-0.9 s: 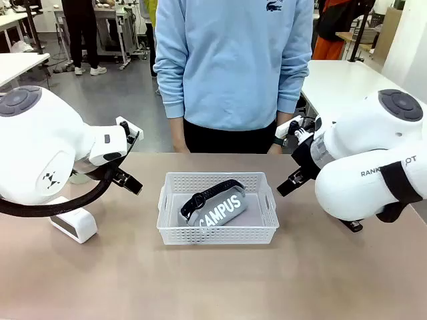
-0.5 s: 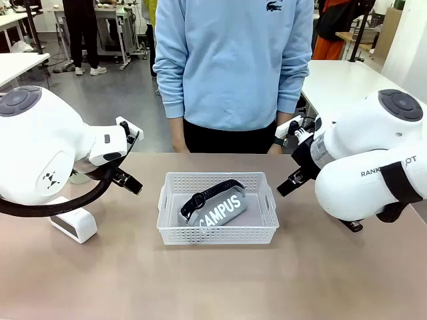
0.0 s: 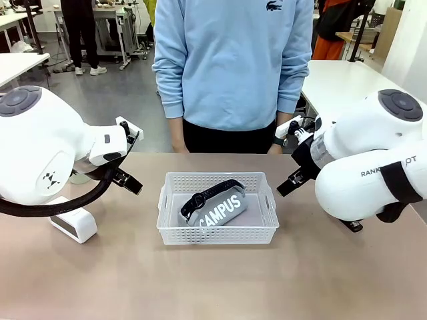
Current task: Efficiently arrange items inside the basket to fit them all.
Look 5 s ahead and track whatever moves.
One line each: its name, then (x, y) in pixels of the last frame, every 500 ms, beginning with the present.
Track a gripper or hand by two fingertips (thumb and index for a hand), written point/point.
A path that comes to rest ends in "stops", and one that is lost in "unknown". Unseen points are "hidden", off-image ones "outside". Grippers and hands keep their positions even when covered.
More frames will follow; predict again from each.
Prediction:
grey CAMPUS pencil case: (213, 205) (213, 205) (213, 205) (213, 205) (213, 205) (213, 205) (220, 189) (239, 193) (250, 201) stops
left gripper: (137, 194)/(141, 189) (137, 194)/(141, 189) (141, 197)/(145, 193) (120, 175)/(124, 170) (18, 126)/(21, 120) outside outside outside outside (3, 157)/(5, 151) (32, 172)/(36, 166)
right gripper: (282, 195)/(278, 190) (282, 195)/(278, 190) (284, 196)/(280, 191) (314, 178)/(311, 172) (424, 124)/(421, 117) outside outside outside outside outside outside
hand on the left: (189, 161)/(185, 170) (188, 161)/(185, 170) (188, 161)/(185, 170) (188, 161)/(185, 170) (199, 139)/(195, 147) (209, 177)/(181, 196) (215, 170)/(197, 186) (243, 179)/(234, 199) (257, 194)/(253, 219) (219, 159)/(217, 173) (184, 146)/(180, 153)
hand on the right: (267, 161)/(270, 170) (266, 161)/(268, 170) (265, 161)/(268, 170) (264, 160)/(267, 169) (261, 141)/(265, 149) (223, 162)/(230, 177) (224, 152)/(232, 167) (238, 159)/(249, 169) (247, 174)/(258, 182) (251, 156)/(257, 162) (247, 150)/(250, 157)

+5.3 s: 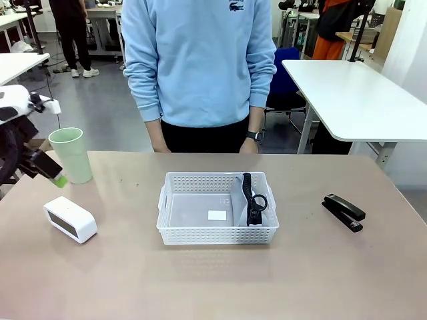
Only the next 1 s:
left gripper: (61, 187)/(66, 181) (59, 197)/(64, 192) (59, 195)/(65, 190)
hand on the left: (172, 159)/(167, 169) (165, 160)/(161, 170) (162, 159)/(158, 169)

